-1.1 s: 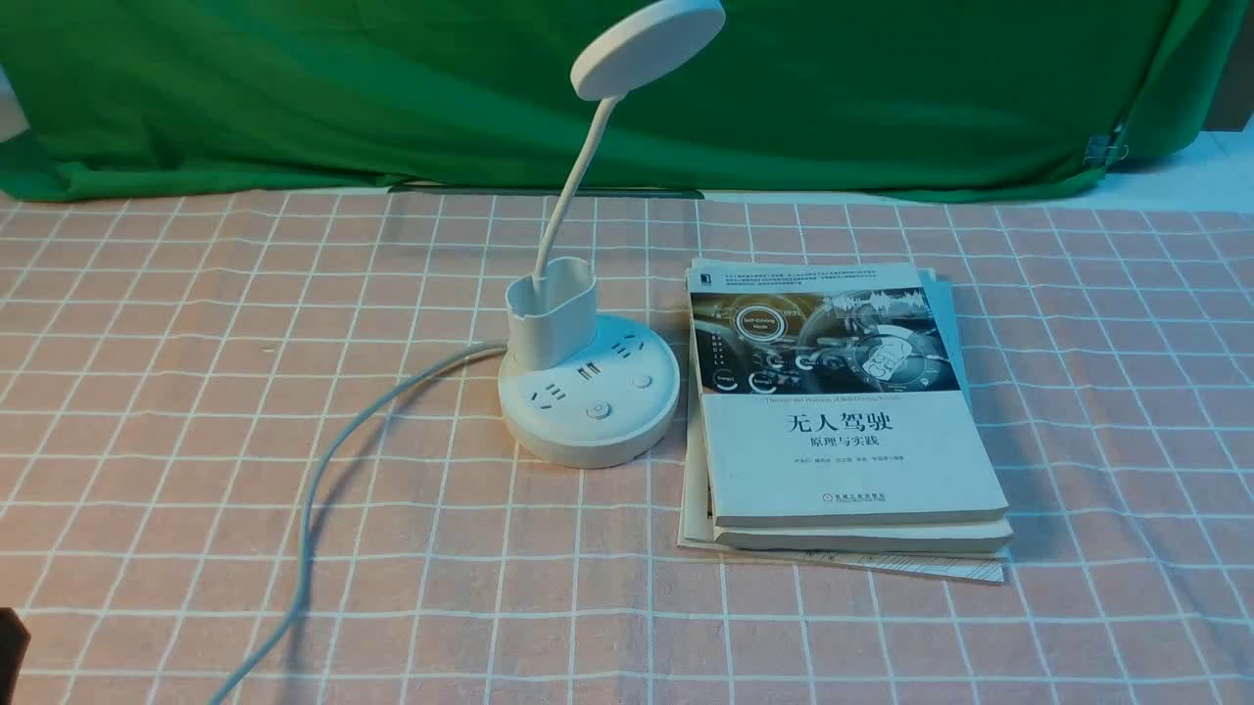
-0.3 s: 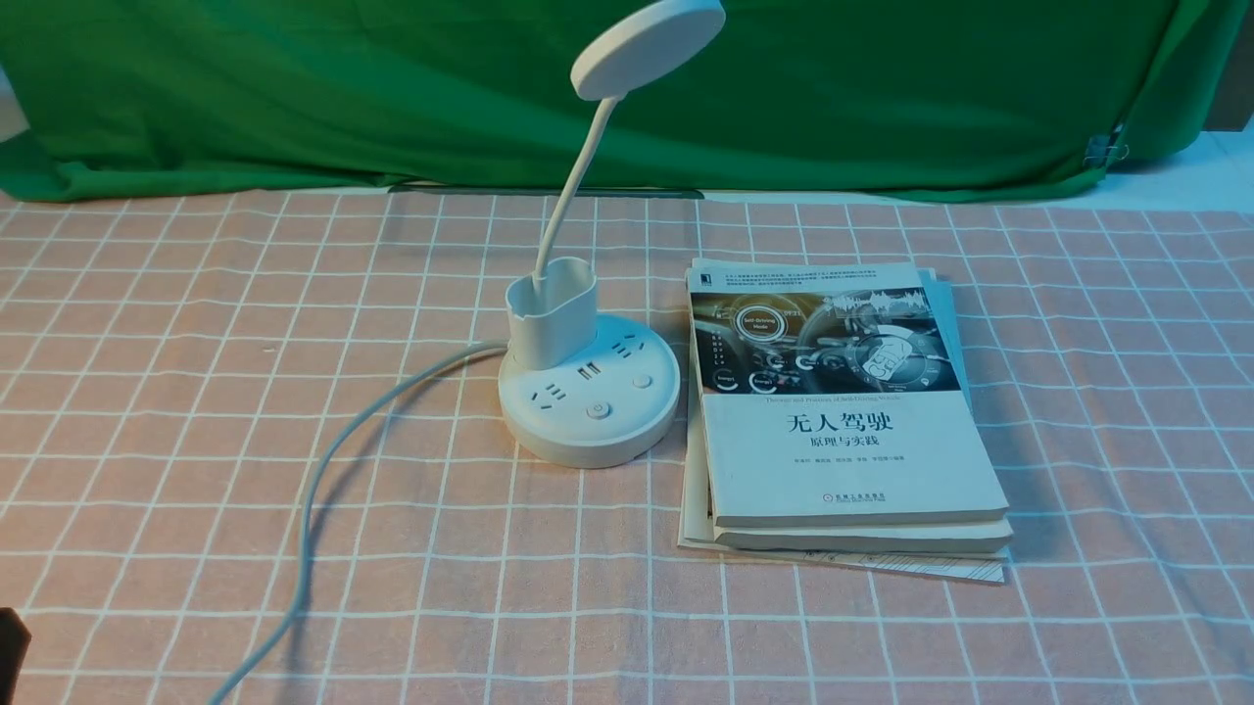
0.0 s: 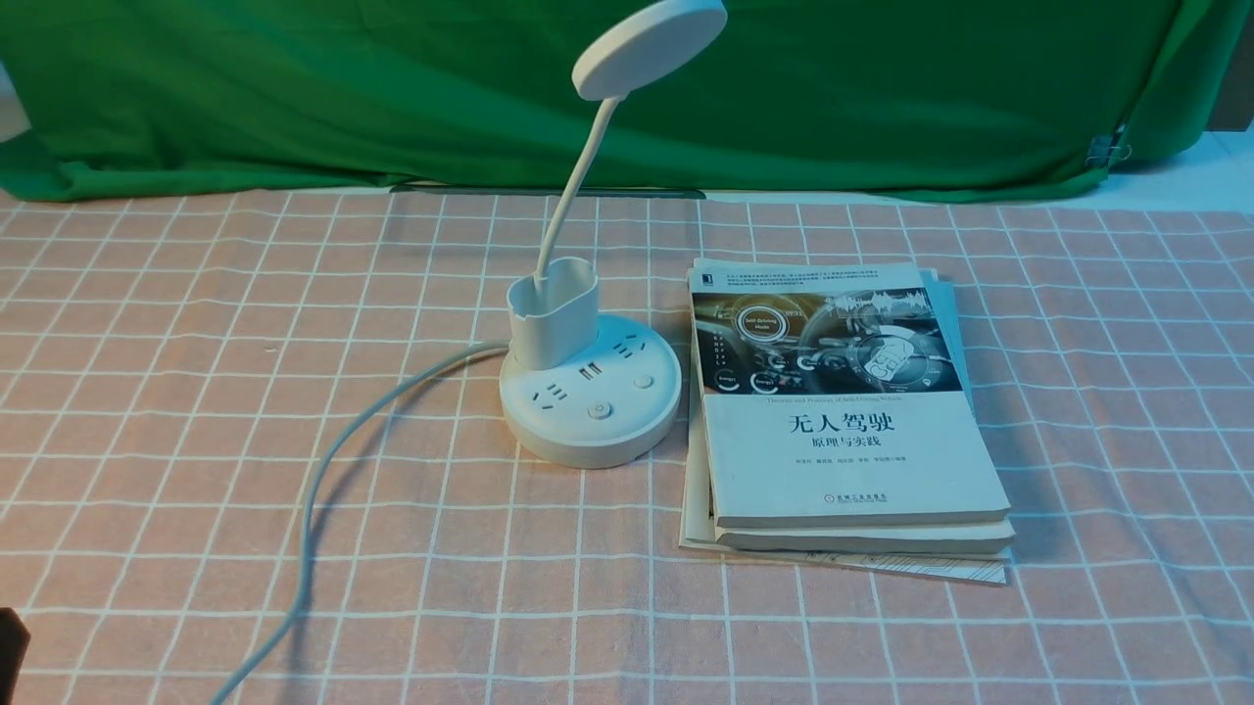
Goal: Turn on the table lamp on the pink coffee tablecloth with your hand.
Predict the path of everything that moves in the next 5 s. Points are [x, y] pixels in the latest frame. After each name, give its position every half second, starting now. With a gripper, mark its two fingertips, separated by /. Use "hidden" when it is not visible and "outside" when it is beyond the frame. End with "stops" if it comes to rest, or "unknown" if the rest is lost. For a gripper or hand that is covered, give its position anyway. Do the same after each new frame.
robot's left gripper: outside outside outside outside [48, 364]/[53, 365] [505, 334]/[508, 335] [618, 334]/[621, 335] [657, 360]/[659, 362] [655, 372]/[657, 373] [652, 385]/[654, 386] [645, 375]/[648, 377]

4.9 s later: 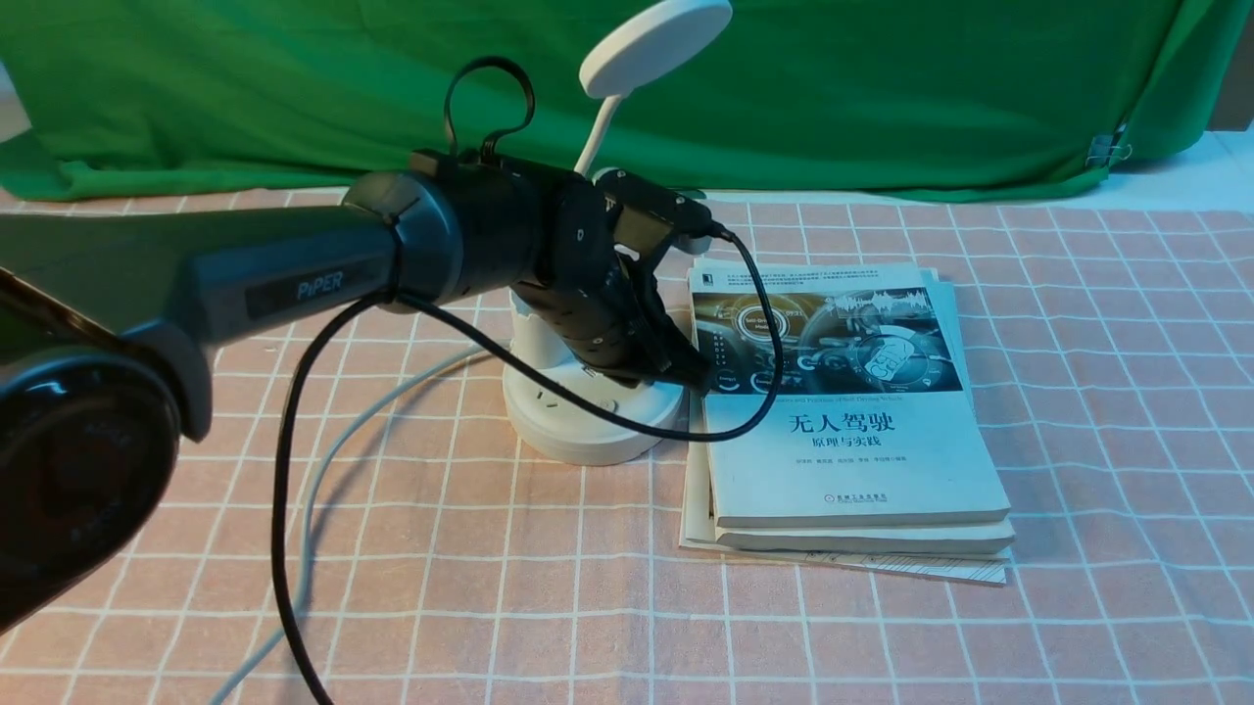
robot's left gripper: [650, 378]/[652, 379] [568, 279]/[571, 281] [347, 463]/[351, 465] [188, 449]/[192, 451] [103, 427]/[108, 429] outside outside stops

